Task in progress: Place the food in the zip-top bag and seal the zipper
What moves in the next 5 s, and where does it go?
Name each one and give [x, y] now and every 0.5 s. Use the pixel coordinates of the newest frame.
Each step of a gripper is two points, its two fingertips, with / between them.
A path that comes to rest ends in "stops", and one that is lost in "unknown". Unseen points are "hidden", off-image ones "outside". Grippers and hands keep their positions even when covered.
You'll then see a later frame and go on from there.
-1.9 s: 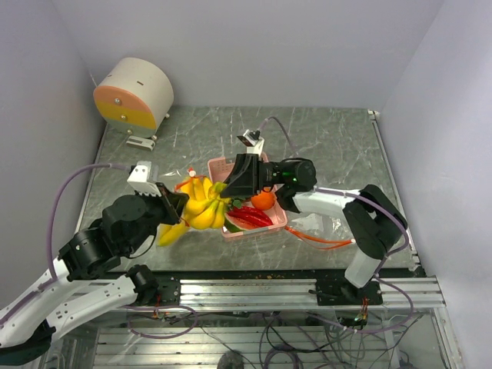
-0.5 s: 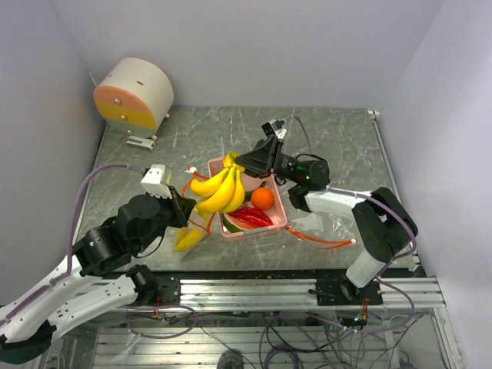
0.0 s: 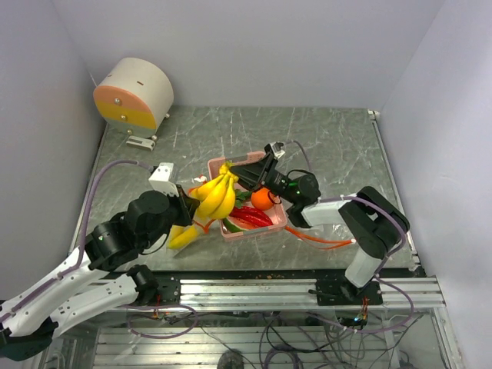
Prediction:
yellow banana bunch: [215, 194] [211, 193] [211, 195] [214, 197] [211, 193] [214, 197] [211, 203] [211, 203] [210, 203] [203, 198] [197, 193]
clear zip-top bag with orange zipper: [189, 217] [195, 203] [198, 205] [198, 207] [192, 196] [194, 200] [193, 219] [192, 219] [192, 217] [192, 214] [193, 211]
robot's left gripper: [199, 200]/[199, 200] [199, 200]/[199, 200] [197, 204]/[198, 204] [200, 204]/[201, 204] [198, 186]/[199, 186] [198, 190]/[198, 190] [200, 193]/[200, 193] [198, 192]/[198, 191] [197, 191]/[197, 191] [195, 191]/[196, 191] [191, 190]/[191, 190]
robot's right gripper: [230, 168]/[228, 170] [222, 171]/[222, 170] [210, 177]/[211, 175] [210, 172]/[213, 171] [216, 171]/[219, 170] [209, 171]/[216, 169] [216, 182]/[233, 174] [244, 192]/[257, 188] [232, 211]/[240, 206] [227, 216]/[232, 212] [221, 203]/[221, 203]

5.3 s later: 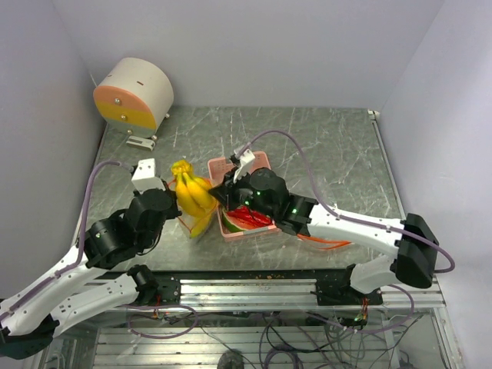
yellow banana bunch: [193, 191] [186, 191] [185, 191] [196, 201] [198, 204] [200, 208] [201, 208] [201, 203] [207, 193] [209, 208] [223, 223]
clear zip-top bag with orange zipper: [194, 209] [187, 204] [187, 197] [193, 207] [195, 209] [197, 212] [199, 212] [202, 208] [212, 194] [218, 203] [233, 218]
robot's left gripper: [175, 191]/[175, 191] [151, 189]/[152, 189] [161, 181]/[162, 181] [175, 193]/[183, 192] [180, 195]/[187, 194] [186, 195]/[192, 195] [187, 195]/[192, 195] [184, 193]/[196, 193] [117, 186]/[141, 187] [155, 180]/[181, 203] [183, 181]/[202, 211]
robot's right gripper: [209, 190]/[209, 190] [213, 180]/[213, 180] [211, 170]/[211, 170] [206, 205]/[206, 205] [211, 209]/[220, 201] [198, 188]/[210, 180] [204, 197]/[211, 192] [215, 180]/[215, 180] [201, 157]/[201, 157] [203, 176]/[203, 176] [209, 190]/[209, 190]

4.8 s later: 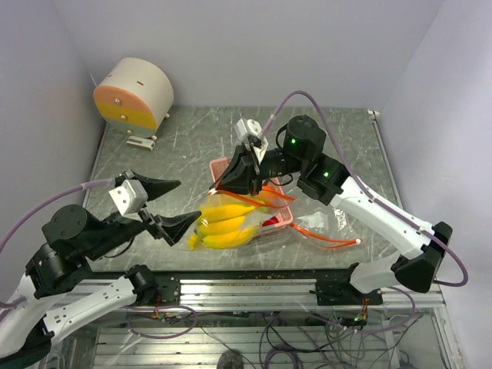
yellow banana bunch: [225, 224] [220, 221] [214, 223] [210, 225] [205, 227] [198, 235] [198, 238] [198, 239] [200, 238] [202, 237] [204, 235]
clear zip-top bag with orange zipper: [234, 218] [230, 217] [226, 219] [221, 220] [216, 221] [205, 228] [201, 232] [201, 234] [202, 234] stops
robot's left gripper: [180, 180]/[201, 210] [197, 178]/[214, 207] [212, 183]/[222, 203] [214, 188]/[219, 196] [211, 192]/[212, 194] [201, 204]/[202, 206] [199, 206]/[200, 207] [199, 208]/[200, 209] [197, 206]/[200, 209] [195, 204]/[202, 212] [203, 206]/[204, 207]
robot's right gripper: [209, 190]/[209, 190] [208, 192]/[208, 192] [208, 194]/[208, 194] [210, 198]/[210, 198] [209, 197]/[207, 190] [215, 195]/[215, 182] [211, 210]/[209, 194] [201, 215]/[198, 204] [202, 208]/[202, 208] stops

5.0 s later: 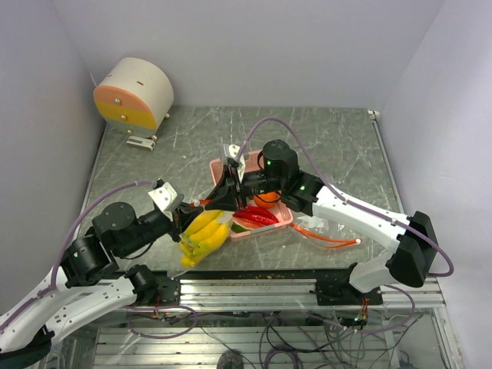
yellow banana bunch: [204, 235] [199, 241] [200, 241] [200, 241] [199, 240] [193, 243] [180, 238] [159, 231] [151, 230] [153, 233] [143, 238]
clear zip-top bag with orange zipper: [204, 232] [204, 231] [204, 232] [204, 232] [203, 232] [199, 234] [186, 230] [165, 221] [153, 220] [150, 227] [123, 239]
robot's left gripper: [203, 206]/[203, 207] [198, 212]/[198, 212] [200, 213]/[200, 213] [200, 213]/[200, 213] [198, 213]/[199, 213] [192, 211]/[192, 211] [168, 203]/[169, 203] [138, 198]/[139, 198] [135, 186]/[136, 186] [124, 185]/[149, 175] [154, 175]/[186, 175]
robot's right gripper: [205, 206]/[204, 202] [215, 212]/[211, 184] [198, 211]/[194, 196] [193, 212]/[190, 205] [192, 209]/[192, 209] [196, 207]/[196, 207] [214, 206]/[214, 206] [226, 198]/[226, 196] [235, 165]/[256, 153] [285, 170]/[311, 176] [305, 199]/[331, 208]

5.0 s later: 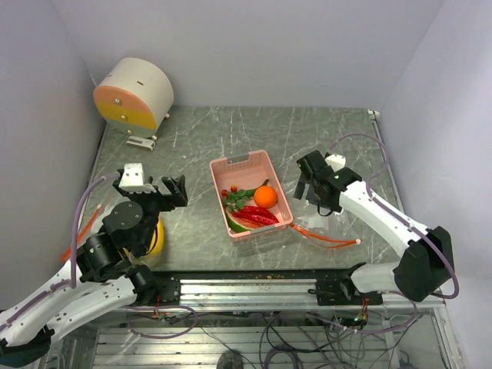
yellow banana bunch: [143, 238] [135, 244] [129, 241] [126, 241] [126, 241] [127, 241] [129, 243] [136, 247] stops
clear zip-top bag with orange zipper: [123, 238] [123, 246] [118, 246] [118, 247] [118, 249] [118, 249] [120, 249] [124, 252] stops
clear zip-top bag with orange zipper: [324, 217] [321, 215] [315, 162] [280, 135] [260, 127] [246, 131] [253, 139] [182, 157] [175, 168] [174, 178] [174, 184]
robot's left gripper: [152, 176]/[183, 174] [168, 177]/[198, 182] [190, 178]/[217, 189] [227, 166]/[250, 179] [245, 164]/[266, 177] [247, 165]/[265, 174] [240, 161]/[240, 162] [182, 168]/[182, 168] [170, 190]/[171, 190] [177, 195]/[178, 195] [164, 197]/[165, 197]
robot's right gripper: [304, 196]/[330, 205] [316, 211]/[320, 212] [326, 165]/[326, 165] [293, 139]/[293, 139] [278, 132]/[278, 132] [265, 138]/[265, 138] [271, 142]/[272, 143] [253, 149]/[264, 149] [202, 187]/[212, 182] [194, 189]/[203, 187] [206, 193]/[216, 192]

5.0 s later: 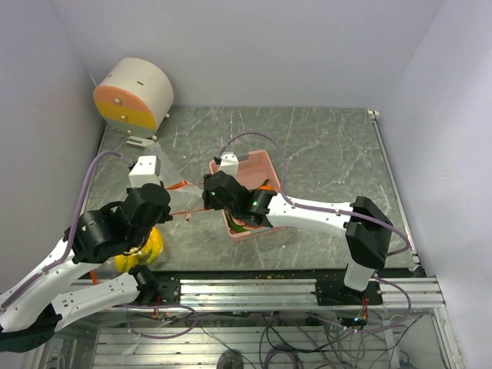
clear zip-top bag with orange zipper: [174, 184] [199, 204] [189, 200] [189, 201] [192, 203] stops
cherry tomato sprig with leaves: hidden hidden [234, 198] [233, 198] [232, 198] [232, 188] [231, 177] [219, 200] [207, 213] hidden hidden
green cucumber: [253, 191] hidden hidden hidden hidden [242, 178] [242, 178] [242, 178] hidden [242, 178] [242, 178]
robot's left gripper: [164, 197]/[165, 197] [180, 208]/[180, 208] [173, 205]/[173, 205] [184, 207]/[185, 207] [181, 204]/[182, 203] stops
robot's right gripper: [205, 194]/[216, 192] [208, 199]/[231, 187] [239, 181]/[262, 174] [238, 190]/[253, 185] [230, 199]/[242, 193] [238, 194]/[238, 194] [237, 173]/[237, 173] [221, 200]/[221, 200] [210, 197]/[210, 196] [214, 186]/[228, 176] [235, 178]/[252, 172]

